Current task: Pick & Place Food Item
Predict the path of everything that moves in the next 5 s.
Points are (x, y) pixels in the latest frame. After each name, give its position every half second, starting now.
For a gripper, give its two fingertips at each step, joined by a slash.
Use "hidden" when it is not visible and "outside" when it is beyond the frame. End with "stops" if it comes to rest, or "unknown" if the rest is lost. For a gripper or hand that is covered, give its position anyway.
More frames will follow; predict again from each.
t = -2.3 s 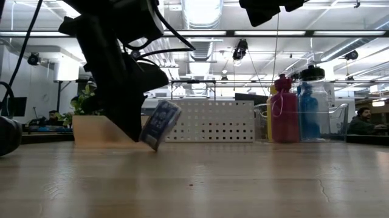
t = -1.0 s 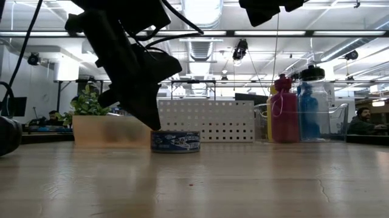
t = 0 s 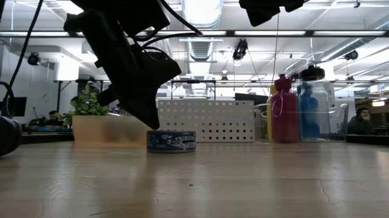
blue tuna can: (171, 142) (171, 142) (170, 141) (165, 132) (158, 126) stops
robot's left gripper: (157, 127)/(157, 127) (155, 127)/(155, 127) (155, 127)/(155, 127) (151, 132)/(151, 132) (148, 136)/(148, 136) (143, 148)/(143, 148) (141, 142)/(141, 142) (135, 118)/(135, 118) (150, 73)/(150, 73) (157, 71)/(157, 71) (159, 82)/(159, 82)
robot's right gripper: (244, 3)/(243, 4) (244, 3)/(243, 5) (244, 3)/(243, 5) (244, 3)/(243, 5) (244, 3)/(243, 5) (244, 3)/(243, 5) (244, 4)/(243, 5) (238, 22)/(237, 23) (235, 32)/(234, 33) stops

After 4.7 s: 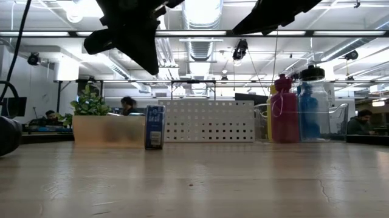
blue tuna can: (155, 127) (155, 127) (155, 127) (155, 127) (155, 127) (155, 127) (154, 127) (154, 127) (152, 127) (149, 127) (144, 105)
robot's left gripper: (156, 72)/(156, 72) (159, 84)/(159, 84) (159, 85)/(159, 85) (151, 100)/(156, 99) (144, 108)/(168, 103) (139, 121)/(169, 120) (132, 120)/(155, 122) (136, 124)/(152, 125) (134, 122)/(159, 124) (143, 128)/(154, 129) (144, 111)/(154, 112)

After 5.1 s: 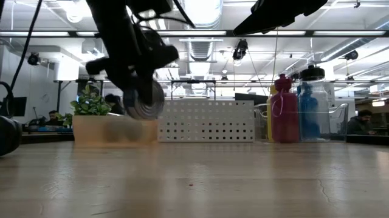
blue tuna can: (143, 100) (123, 85) (123, 100) (118, 112) (114, 120) (113, 123) (111, 127) stops
robot's left gripper: (141, 103)/(151, 103) (120, 86)/(125, 87) (122, 100)/(123, 101) (117, 113)/(116, 114) (114, 118)/(113, 120) (112, 122)/(111, 124) (116, 121)/(114, 124) (115, 118)/(115, 123) (121, 105)/(122, 108) (126, 85)/(129, 85) (132, 61)/(137, 58)

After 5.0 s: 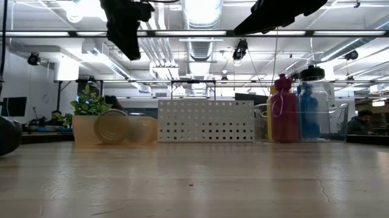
robot's left gripper: (132, 61)/(137, 58) (111, 69)/(115, 65) (91, 74)/(92, 66) (61, 61)/(53, 42) (23, 55)/outside (10, 96)/outside (10, 103)/outside (24, 88)/(14, 56) (21, 95)/(16, 84) outside/(12, 113) outside/(15, 117)

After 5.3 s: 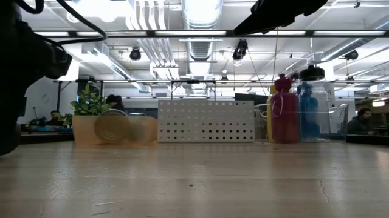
dark avocado: (2, 136) (2, 136) (3, 136) (30, 121) (74, 95) (117, 69) (153, 62) (181, 74) (194, 87) hidden hidden
robot's left gripper: outside/(6, 135) outside/(0, 141) outside/(1, 141) outside/(4, 140) (20, 123)/(33, 118) (103, 74)/(115, 63) (148, 70)/(158, 63) (179, 78)/(188, 73) (196, 94)/(204, 92) (195, 96)/(204, 94) (193, 97)/(206, 94)

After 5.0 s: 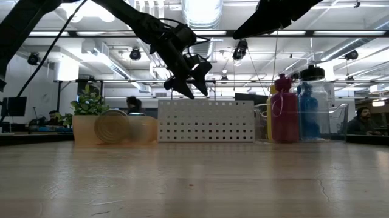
robot's left gripper: (193, 97)/(206, 94) (181, 77)/(193, 73) (159, 56)/(168, 49) (149, 45)/(150, 33) (147, 32)/(142, 13) stops
robot's right gripper: (234, 38)/(234, 38) (232, 35)/(232, 35) (248, 32)/(247, 32) (320, 33)/(318, 35) outside outside outside/(382, 85) outside outside outside outside

